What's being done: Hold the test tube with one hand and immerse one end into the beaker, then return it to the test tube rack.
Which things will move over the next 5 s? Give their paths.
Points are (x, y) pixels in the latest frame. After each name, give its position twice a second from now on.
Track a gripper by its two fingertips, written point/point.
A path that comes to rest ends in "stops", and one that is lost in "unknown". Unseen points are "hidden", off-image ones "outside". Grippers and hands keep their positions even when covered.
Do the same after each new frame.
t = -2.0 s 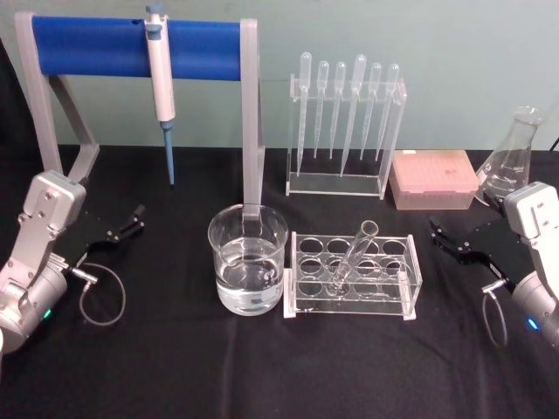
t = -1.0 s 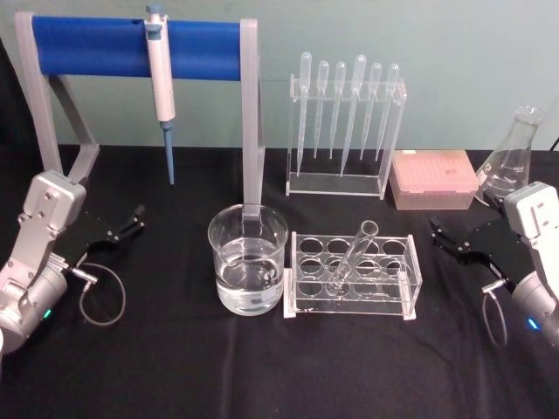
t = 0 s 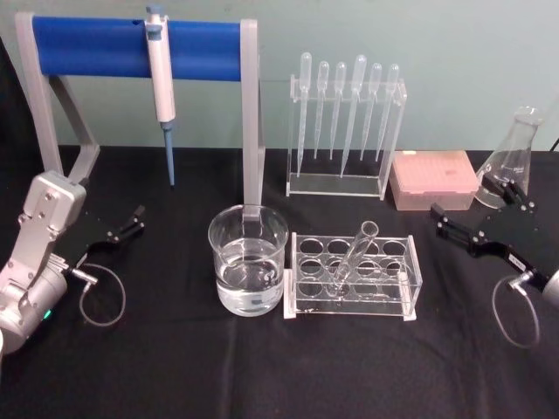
glass test tube: (352, 258) (352, 258) (352, 258) (352, 258) (352, 258) (353, 258) (356, 255) (357, 251) (361, 230) (360, 203) (358, 189)
robot's right gripper: (435, 213)/(483, 183) (409, 295)/(434, 248) (378, 301)/(394, 248) (349, 276)/(366, 226) (333, 260)/(352, 212) (335, 255)/(350, 217) (341, 244)/(348, 228) (343, 242)/(348, 231) (348, 216)/(351, 203) (342, 185)/(344, 172) (338, 175)/(340, 162)

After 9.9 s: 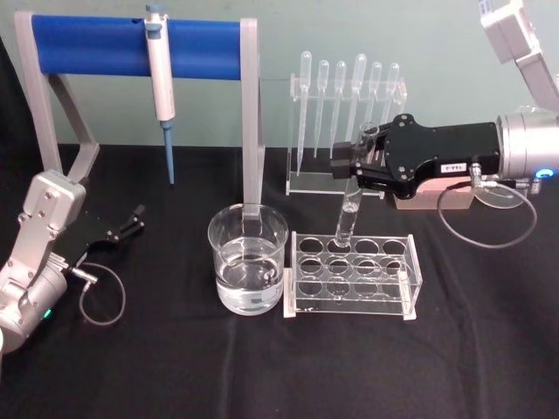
glass test tube: (355, 185) (323, 179) (291, 172) (265, 171) (262, 195) (258, 218) (256, 230) stops
robot's right gripper: (336, 172)/(337, 159) (307, 148)/(309, 134) (266, 135)/(269, 122) (244, 160)/(246, 148) (237, 194)/(239, 182) (236, 212)/(238, 200) (236, 223)/(238, 211) stops

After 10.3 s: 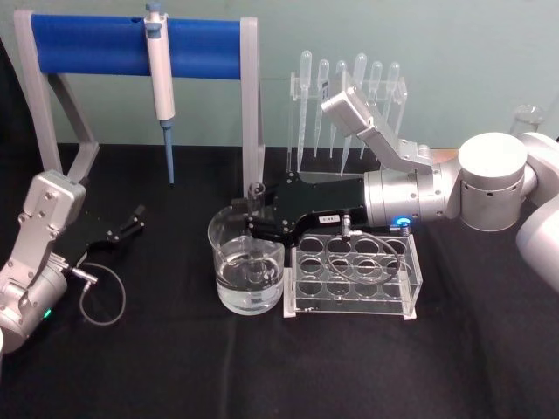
glass test tube: (256, 235) (256, 235) (256, 235) (256, 235) (256, 235) (254, 211) (264, 164) (306, 154) (343, 180) (367, 209) (362, 220)
robot's right gripper: (235, 225)/(237, 213) (235, 225)/(237, 213) (235, 225)/(237, 213) (235, 225)/(237, 213) (235, 225)/(237, 213) (232, 209)/(234, 197) (237, 148)/(239, 134) (282, 132)/(284, 118) (334, 177)/(337, 163) (348, 195)/(353, 182) (343, 206)/(348, 193)

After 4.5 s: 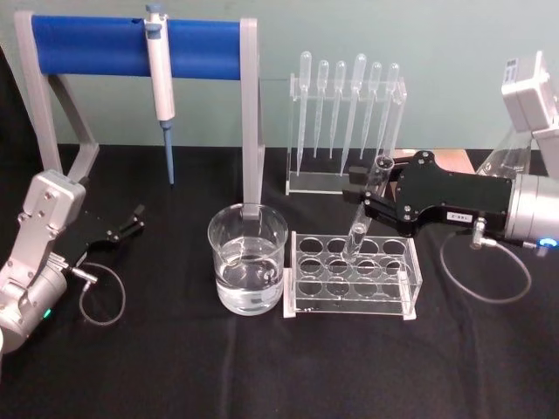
glass test tube: (367, 209) (362, 220) (357, 233) (352, 244) (349, 251) (348, 256) stops
robot's right gripper: (348, 195)/(353, 182) (343, 206)/(348, 193) (338, 219)/(343, 207) (333, 231)/(339, 219) (331, 238)/(336, 226) (330, 240)/(336, 228) (323, 249)/(338, 217) (321, 220)/(348, 165) (377, 145)/(425, 114) (385, 159)/(436, 141) (376, 177)/(426, 158)

